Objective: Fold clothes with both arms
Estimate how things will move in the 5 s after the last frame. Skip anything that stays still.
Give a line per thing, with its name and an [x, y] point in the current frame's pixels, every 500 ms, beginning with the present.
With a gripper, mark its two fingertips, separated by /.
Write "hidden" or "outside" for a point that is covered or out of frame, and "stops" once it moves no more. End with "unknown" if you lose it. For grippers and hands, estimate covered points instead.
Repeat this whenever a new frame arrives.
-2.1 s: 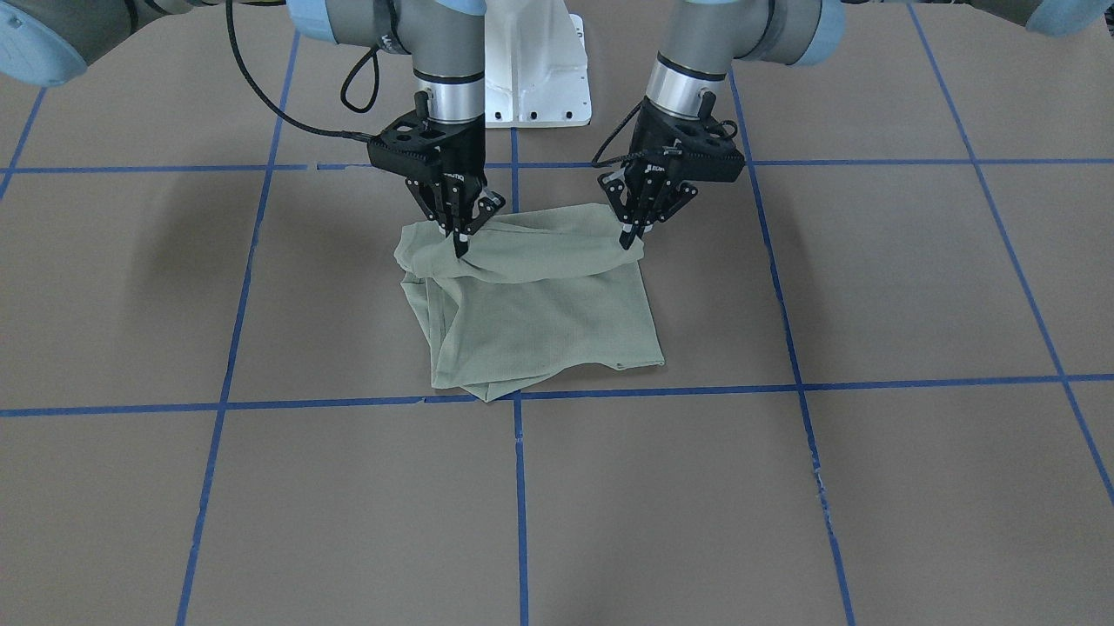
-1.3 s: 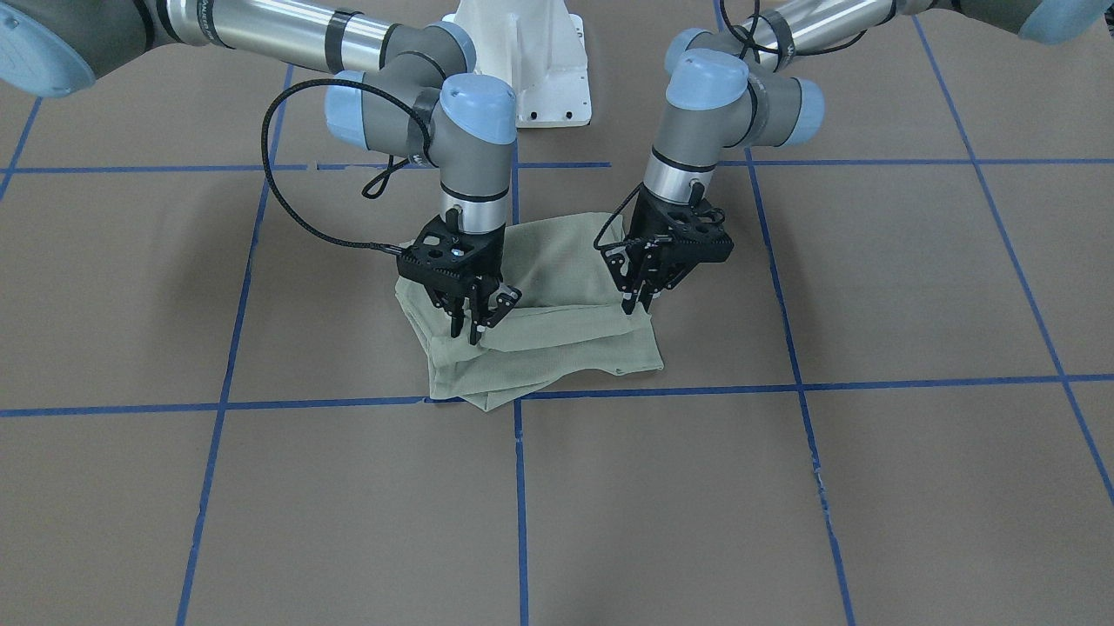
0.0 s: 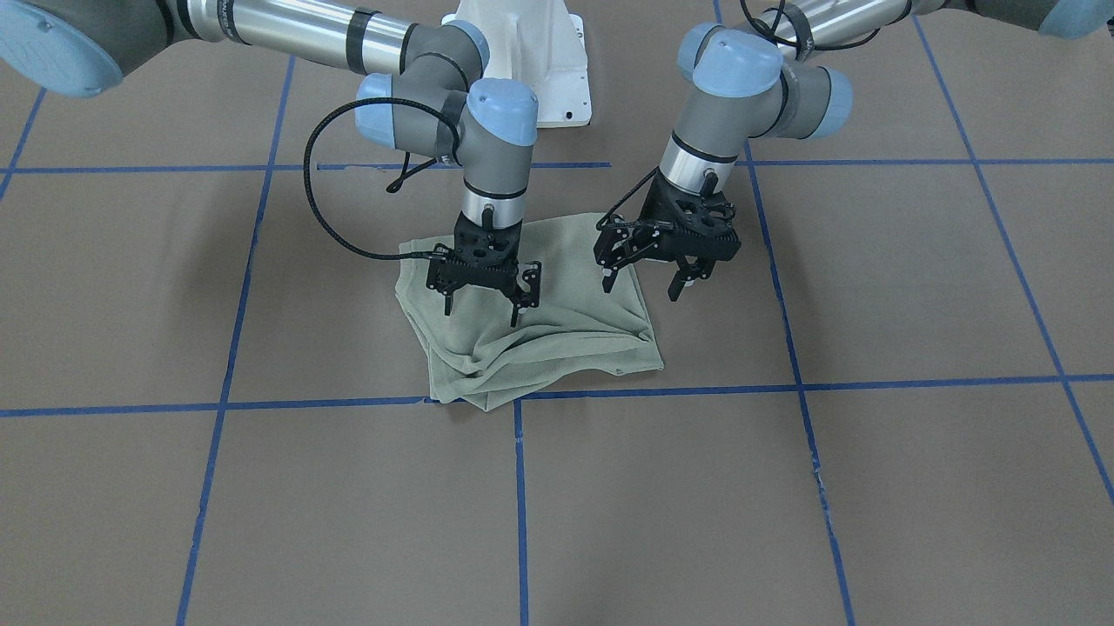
robot's left gripper: [669, 299]/[609, 290] [669, 298]/[609, 290] [670, 303]/[611, 297] [665, 327]/[607, 325] [681, 359]/[622, 361] [740, 401]/[677, 405] [814, 381]/[739, 369] [1097, 307]/[995, 281] outside outside outside/[1107, 165]
robot's right gripper: [510, 328]/[450, 317] [457, 413]/[396, 394] [428, 445]/[358, 426] [432, 422]/[360, 408] [432, 419]/[360, 406] [431, 418]/[358, 405] [357, 395]/[279, 394] [20, 364]/outside outside outside outside

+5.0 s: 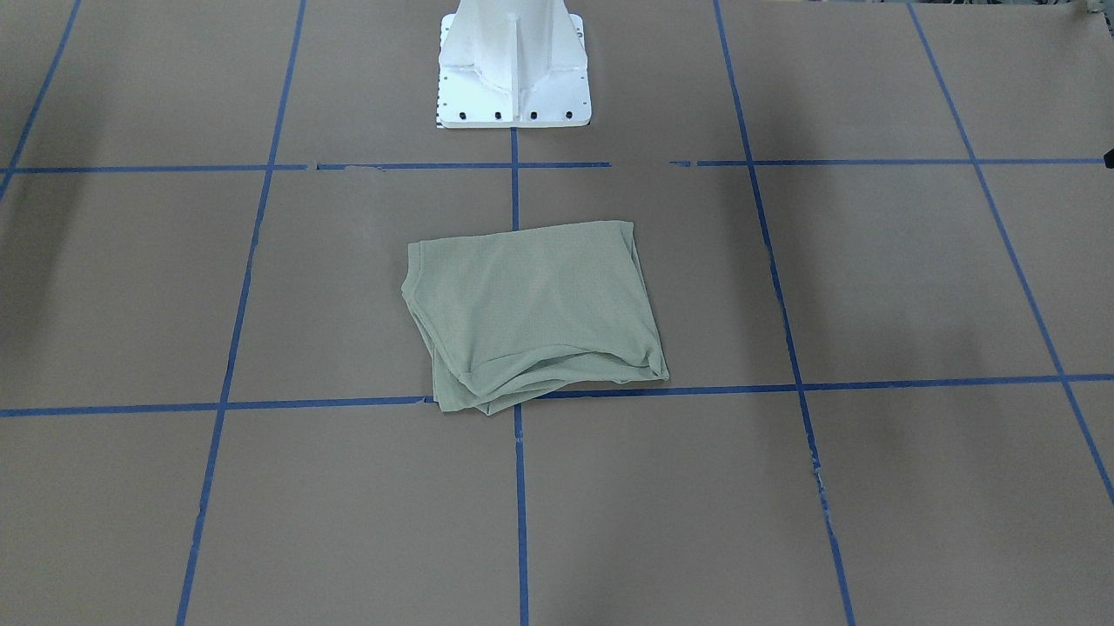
robot's left gripper: outside/[1107, 165] outside/[1111, 164] outside outside stops

